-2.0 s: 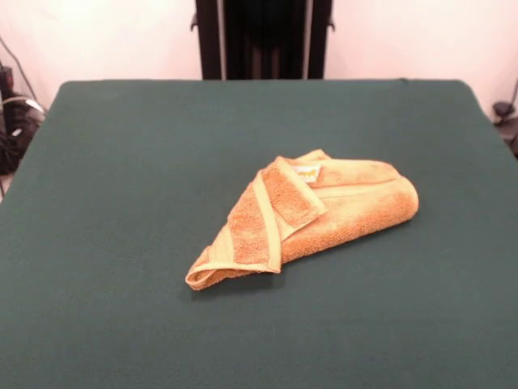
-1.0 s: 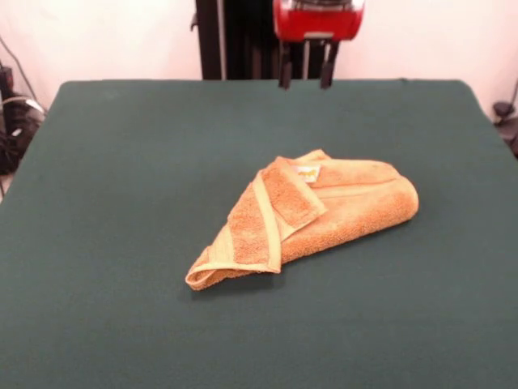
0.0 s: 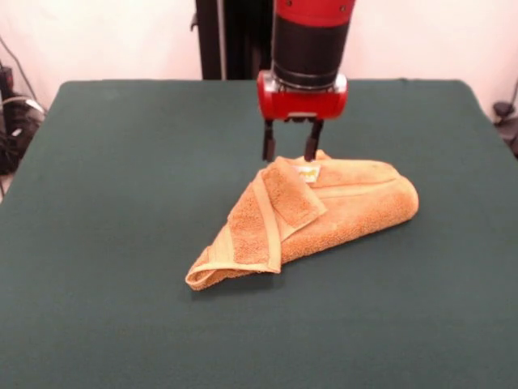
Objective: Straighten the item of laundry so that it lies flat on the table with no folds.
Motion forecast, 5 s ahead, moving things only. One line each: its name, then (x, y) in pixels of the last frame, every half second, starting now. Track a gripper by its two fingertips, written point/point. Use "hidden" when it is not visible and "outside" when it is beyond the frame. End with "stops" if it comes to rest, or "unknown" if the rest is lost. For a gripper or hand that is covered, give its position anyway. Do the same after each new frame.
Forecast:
gripper: (308, 146)/(278, 147) (297, 182)/(266, 182) (281, 223)/(248, 222) (271, 269)/(238, 267) (276, 292)/(246, 291) (275, 293)/(247, 291) (271, 299)/(245, 297) (264, 309)/(238, 306) (265, 303)/(239, 299) (271, 282)/(245, 278) (281, 260)/(255, 255)

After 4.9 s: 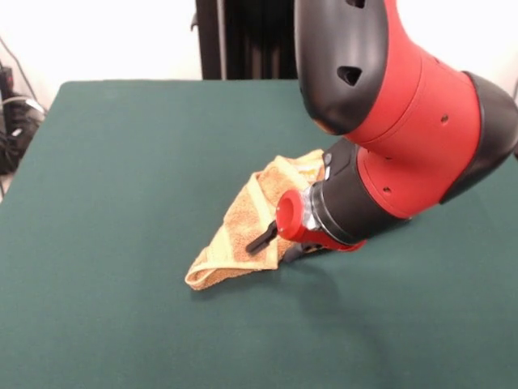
gripper: (282, 257)/(256, 252) (282, 257)/(256, 252) (279, 263)/(253, 258) (264, 275)/(238, 270) (240, 280)/(239, 279) (234, 280)/(234, 280) (240, 280)/(213, 274) (245, 281)/(218, 275) (257, 282)/(230, 276) (266, 277)/(238, 271) (274, 272)/(248, 267)

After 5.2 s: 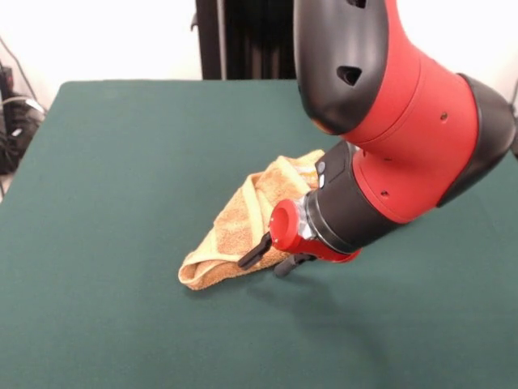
gripper: (275, 272)/(248, 267) (268, 271)/(242, 265) (256, 268)/(231, 263) (256, 268)/(231, 263) (258, 263)/(233, 258) (259, 247)/(233, 240) (252, 241)/(226, 233) (243, 240)/(217, 231) (242, 238)/(215, 229) (249, 239)/(223, 232) (272, 247)/(245, 240)

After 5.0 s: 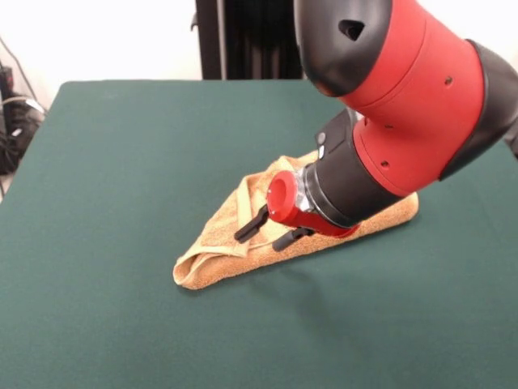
orange towel: (298, 216) (298, 216) (297, 216) (296, 216) (295, 216) (295, 216) (293, 216) (287, 217) stops
gripper: (273, 247)/(246, 240) (272, 251)/(246, 245) (270, 253)/(244, 247) (260, 250)/(234, 244) (230, 252)/(205, 246) (224, 257)/(200, 250) (217, 254)/(191, 247) (209, 252)/(209, 252) (210, 252)/(210, 252) (216, 240)/(216, 240) (227, 229)/(227, 229)

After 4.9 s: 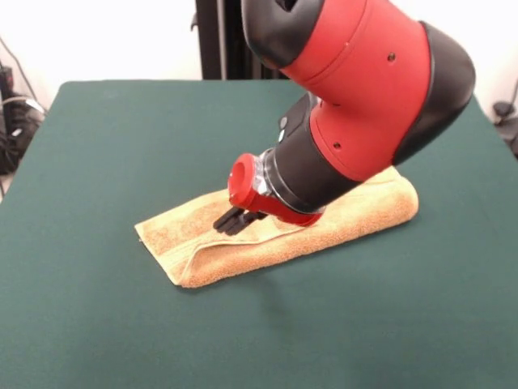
gripper: (223, 231)/(223, 231) (236, 232)/(236, 231) (253, 237)/(224, 229) (260, 239)/(232, 231) (277, 239)/(248, 230) (274, 239)/(245, 229) (272, 240)/(244, 230) (272, 240)/(244, 230) (272, 241)/(244, 230) (259, 236)/(259, 236) (261, 244)/(255, 242)

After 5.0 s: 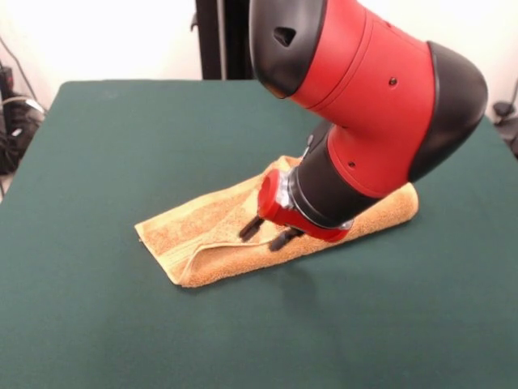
gripper: (262, 245)/(254, 242) (270, 255)/(241, 245) (263, 263)/(234, 253) (252, 268)/(223, 257) (230, 261)/(200, 249) (229, 259)/(199, 247) (226, 256)/(197, 244) (218, 244)/(189, 232) (209, 252)/(181, 240) (204, 262)/(175, 250) (204, 261)/(175, 249)

